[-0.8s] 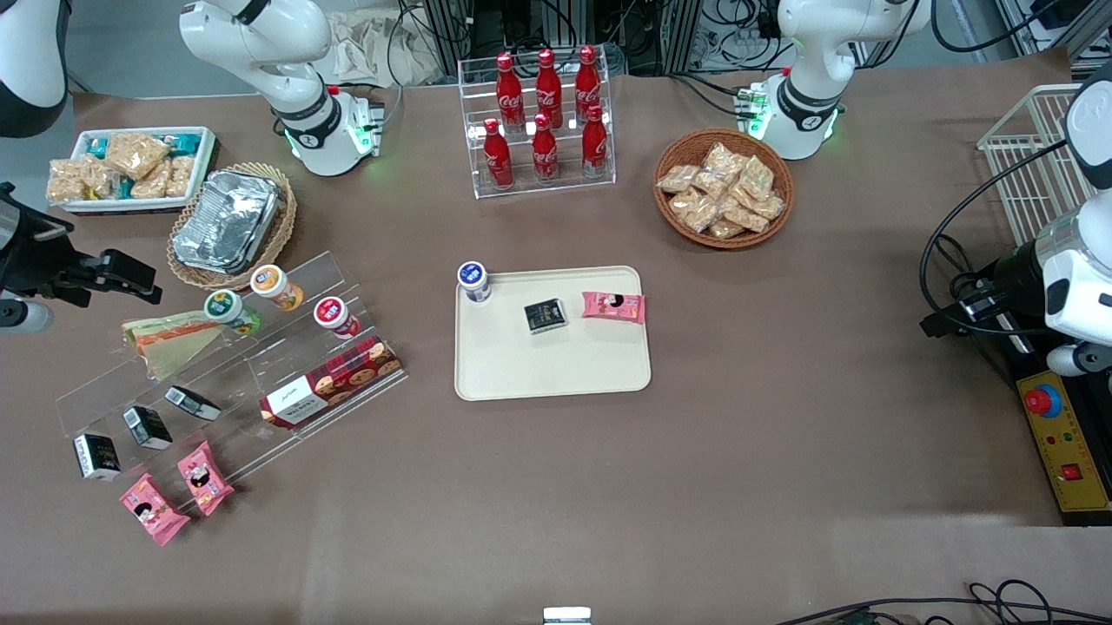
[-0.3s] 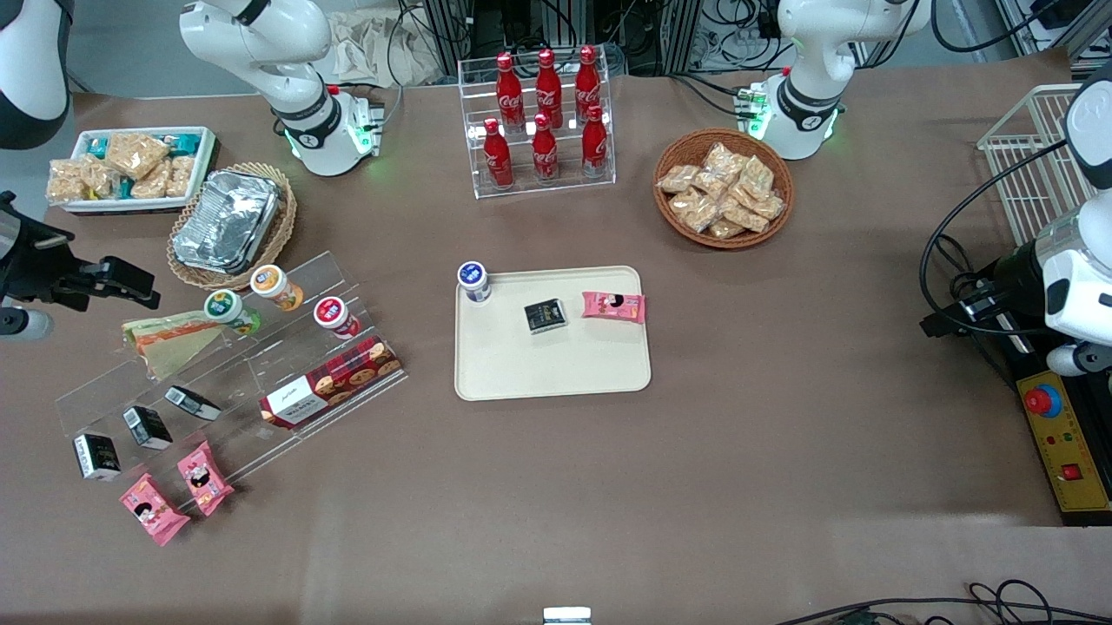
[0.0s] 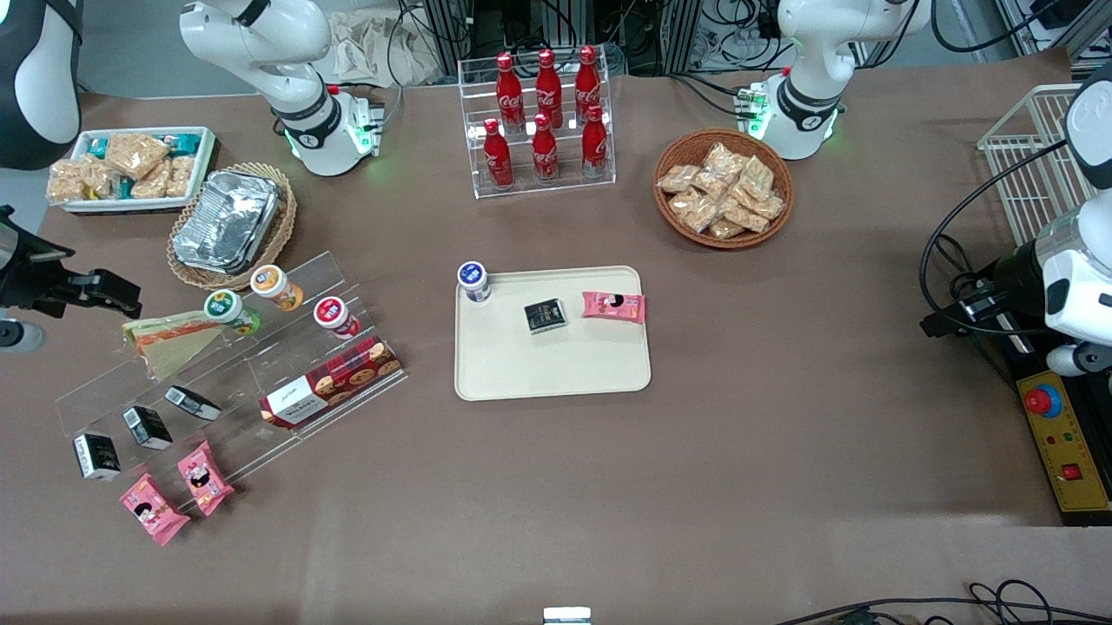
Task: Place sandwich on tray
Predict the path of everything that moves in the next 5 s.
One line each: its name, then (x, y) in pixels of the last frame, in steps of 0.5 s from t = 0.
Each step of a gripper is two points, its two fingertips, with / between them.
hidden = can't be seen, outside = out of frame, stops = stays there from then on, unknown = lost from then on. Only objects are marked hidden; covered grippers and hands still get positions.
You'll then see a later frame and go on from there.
wrapped triangular sandwich: (170, 342) (170, 342) (170, 342) (170, 342) (170, 342) (170, 342) (170, 342) (159, 336) (126, 321) (227, 317) (393, 314)
gripper: (68, 310)/(137, 311) (61, 304)/(107, 338) (66, 323)/(86, 368) (101, 328)/(122, 370) (126, 319)/(147, 357) (140, 323)/(162, 358) (154, 335)/(172, 360) (147, 339)/(160, 353) (98, 325)/(106, 333) (203, 323)/(210, 334) (364, 314)/(368, 327)

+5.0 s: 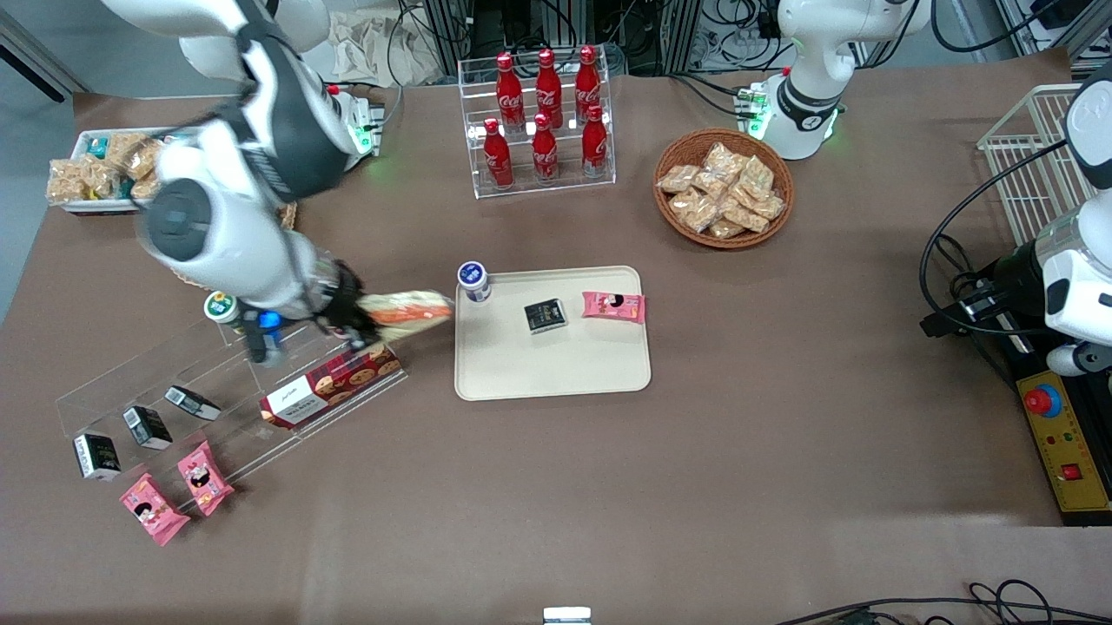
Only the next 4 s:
wrapped triangular sandwich: (405, 314) (501, 351) (531, 365) (536, 368) stops
gripper: (374, 317)/(379, 329) (485, 350)/(487, 362) (514, 360)/(515, 372) (526, 367)/(527, 377) (521, 362)/(526, 387) (503, 354)/(520, 394) (454, 337)/(485, 377) (345, 319)/(397, 345) (215, 323)/(277, 336)

